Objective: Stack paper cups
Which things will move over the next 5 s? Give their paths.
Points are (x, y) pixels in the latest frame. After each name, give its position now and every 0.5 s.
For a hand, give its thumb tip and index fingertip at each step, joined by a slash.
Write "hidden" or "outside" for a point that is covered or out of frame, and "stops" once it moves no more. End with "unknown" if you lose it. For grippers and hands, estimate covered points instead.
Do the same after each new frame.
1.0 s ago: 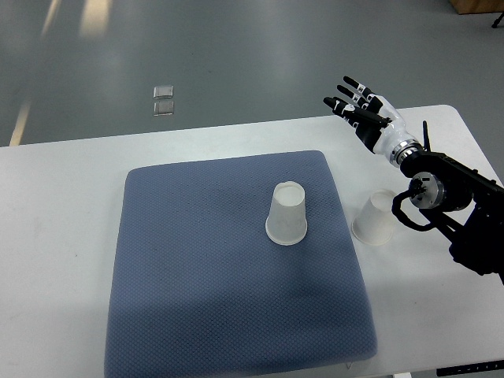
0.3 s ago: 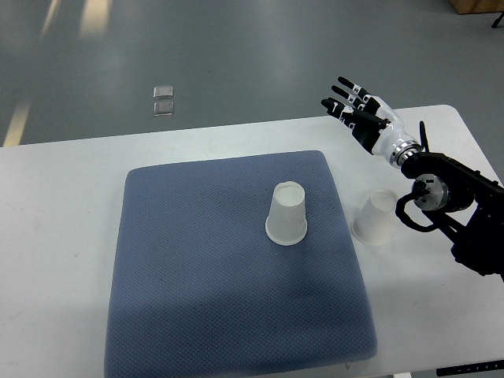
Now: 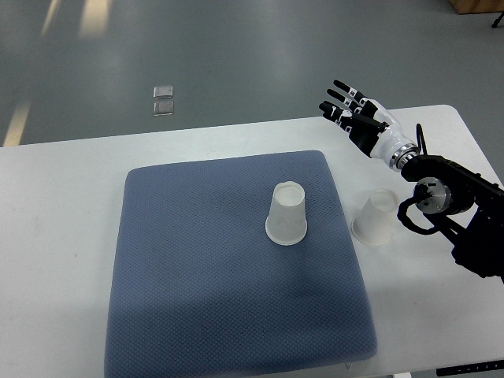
white paper cup: (376, 218) (376, 218) (376, 218) (376, 218) (376, 218) (376, 218) (376, 218) (370, 182) (364, 146) (339, 130) (314, 156)
five-fingered robot hand: (332, 117)/(320, 106) (332, 114)/(320, 103) (344, 115)/(329, 109) (384, 178)/(356, 124) (397, 218)/(361, 171) (398, 224)/(362, 179) (397, 221)/(367, 187) (390, 182)/(363, 151) (384, 143)/(359, 115) (360, 123)/(334, 98) (333, 148)/(305, 127)

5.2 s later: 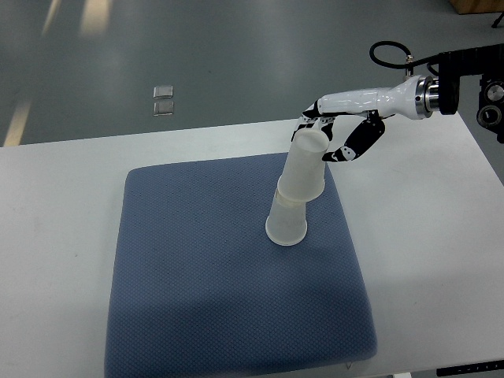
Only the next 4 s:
white paper cup: (304, 166) (300, 169) (295, 174) (296, 173) (296, 177) (291, 192) (287, 209) stops
five-fingered robot hand: (323, 158)/(293, 139) (321, 160)/(290, 142) (317, 165)/(284, 147) (317, 163)/(284, 147) (319, 168)/(285, 151) (324, 173)/(281, 145) (330, 160)/(285, 127) (334, 128)/(305, 109) (337, 102)/(321, 94)

